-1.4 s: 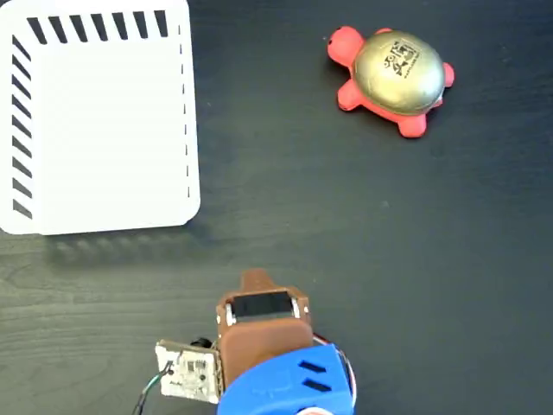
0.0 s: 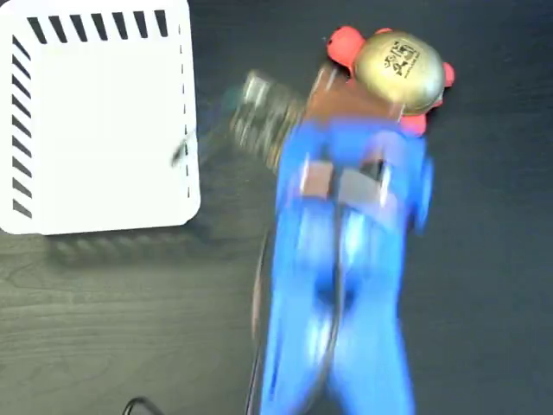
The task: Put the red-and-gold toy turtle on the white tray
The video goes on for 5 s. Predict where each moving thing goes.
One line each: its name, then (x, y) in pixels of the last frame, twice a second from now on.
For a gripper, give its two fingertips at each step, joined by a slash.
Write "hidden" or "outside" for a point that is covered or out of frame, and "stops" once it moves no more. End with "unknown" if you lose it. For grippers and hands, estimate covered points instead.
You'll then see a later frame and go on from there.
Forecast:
brown robot gripper: (347, 149)/(360, 112) (374, 136)/(396, 66) (390, 131)/(414, 43) (393, 124)/(416, 33) (389, 117)/(409, 28) (393, 114)/(414, 27) (389, 113)/(409, 29) (388, 112)/(403, 35) (390, 112)/(402, 42) (392, 112)/(401, 47) (392, 113)/(401, 50)

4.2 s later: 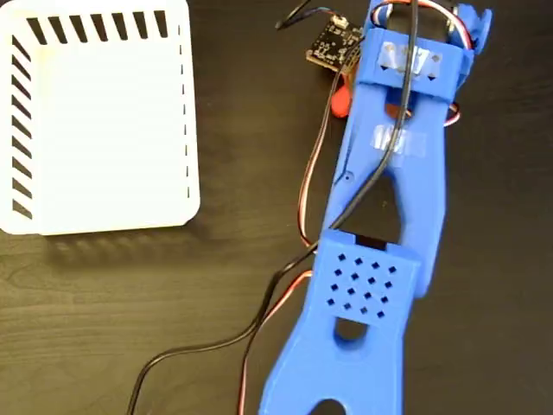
red-and-gold toy turtle: (385, 81) (385, 81) (385, 84) (401, 53) (370, 43) (209, 59) (78, 77) (85, 85) (91, 93) (97, 96) (110, 90)
brown robot gripper: (391, 112)/(401, 45) (392, 112)/(401, 49) (392, 114)/(401, 51) (407, 84)/(417, 18) (378, 76)/(382, 6) (227, 91)/(213, 23) (104, 106)/(75, 41) (108, 115)/(80, 52) (112, 124)/(85, 62) (114, 131)/(87, 64) (116, 134)/(85, 52)

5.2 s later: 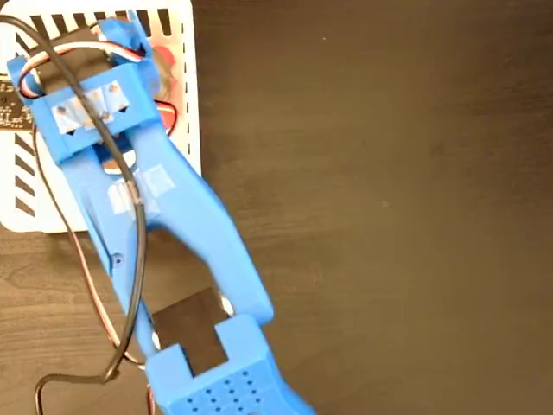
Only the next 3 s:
brown robot gripper: (117, 136)/(85, 48) (116, 128)/(85, 41) (112, 56)/(85, 0) (223, 62)/(217, 32) (260, 166)/(260, 149) (261, 254)/(260, 242) (264, 284)/(263, 274)

